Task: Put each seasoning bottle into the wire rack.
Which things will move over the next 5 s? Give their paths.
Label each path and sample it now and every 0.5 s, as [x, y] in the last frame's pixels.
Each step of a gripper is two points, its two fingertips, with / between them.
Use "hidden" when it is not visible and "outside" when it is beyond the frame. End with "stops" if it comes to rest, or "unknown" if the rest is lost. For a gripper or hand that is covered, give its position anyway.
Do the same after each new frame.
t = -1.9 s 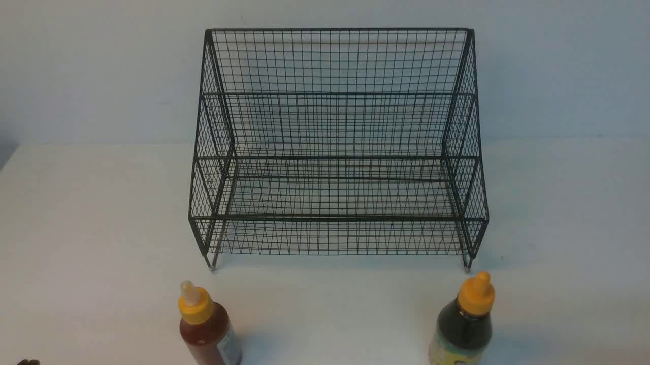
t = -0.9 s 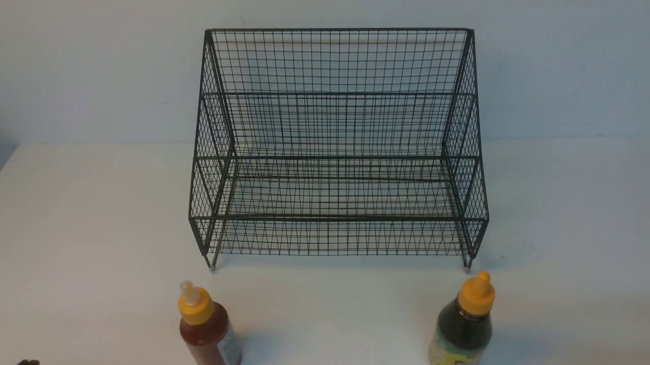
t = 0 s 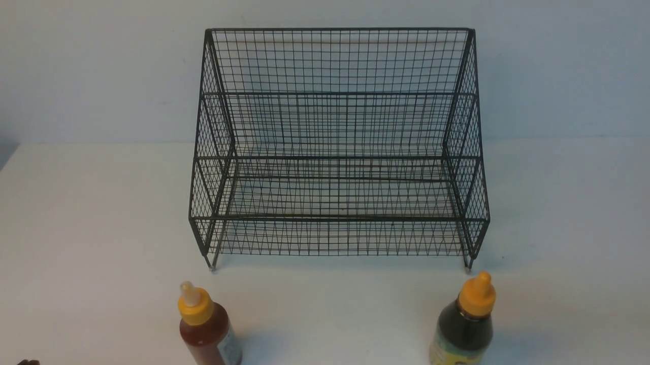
dark sauce bottle with orange cap: [463, 330] [463, 330] [463, 330] [461, 329] [479, 330] [474, 260] [462, 172] [456, 186] [454, 193] stops
robot's right gripper: outside [637, 299]/[638, 299] [485, 311]/[517, 287] [450, 310]/[489, 287] [456, 306]/[482, 294] [495, 158]/[528, 144] [455, 117]/[486, 106] [447, 153]/[476, 151] [446, 161]/[474, 161] [440, 162]/[487, 163] [494, 115]/[555, 104]

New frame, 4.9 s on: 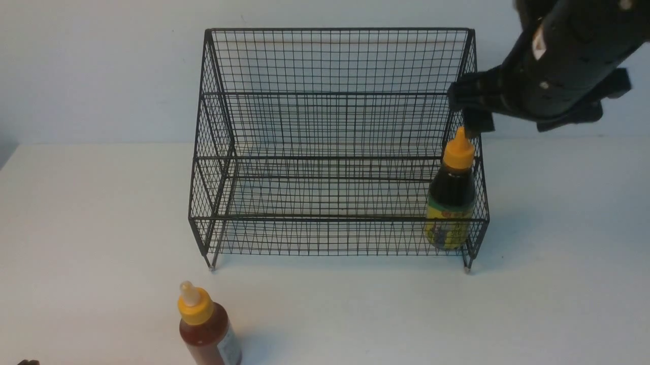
robot's right gripper: [470, 128]/[533, 123] outside [609, 291]/[609, 291] [596, 308]/[596, 308] outside outside outside outside stops

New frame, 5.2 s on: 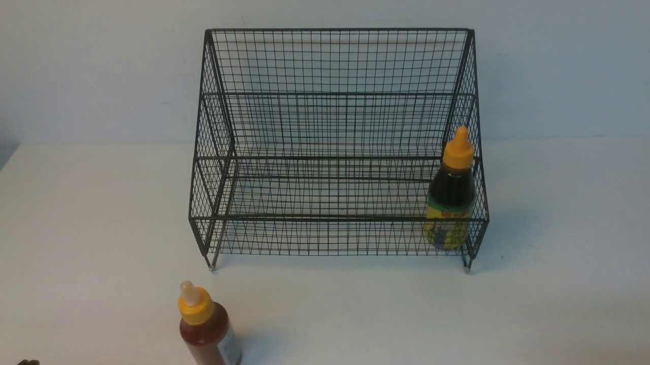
red sauce bottle with yellow cap: [208, 331] [208, 331] [208, 331] [208, 331] [208, 331] [208, 330] [207, 330] [202, 313] [211, 174] [222, 167] [222, 185]
robot's left gripper: outside [62, 348]/[62, 348] [94, 362]/[94, 361] [127, 315]/[144, 315] [158, 313]/[198, 322] [168, 297]/[211, 309] [178, 306]/[219, 316] [179, 296]/[207, 303] [191, 109]/[221, 117] [211, 137]/[237, 147] [205, 150]/[230, 154]

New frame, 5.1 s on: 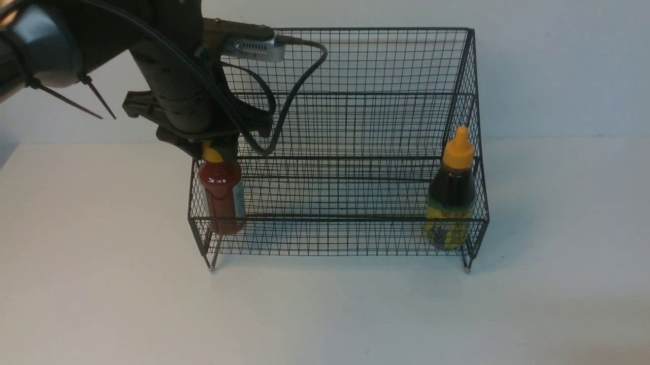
red sauce bottle with yellow cap: [221, 188] [226, 195] [230, 202] stops
robot's left gripper: [207, 152]/[232, 156] [214, 164]/[238, 166] [203, 133]/[243, 137] [189, 51]/[214, 56] [29, 172]/[30, 172] [36, 279]/[37, 279] [78, 334]/[78, 335] [36, 353]/[37, 353] outside stops

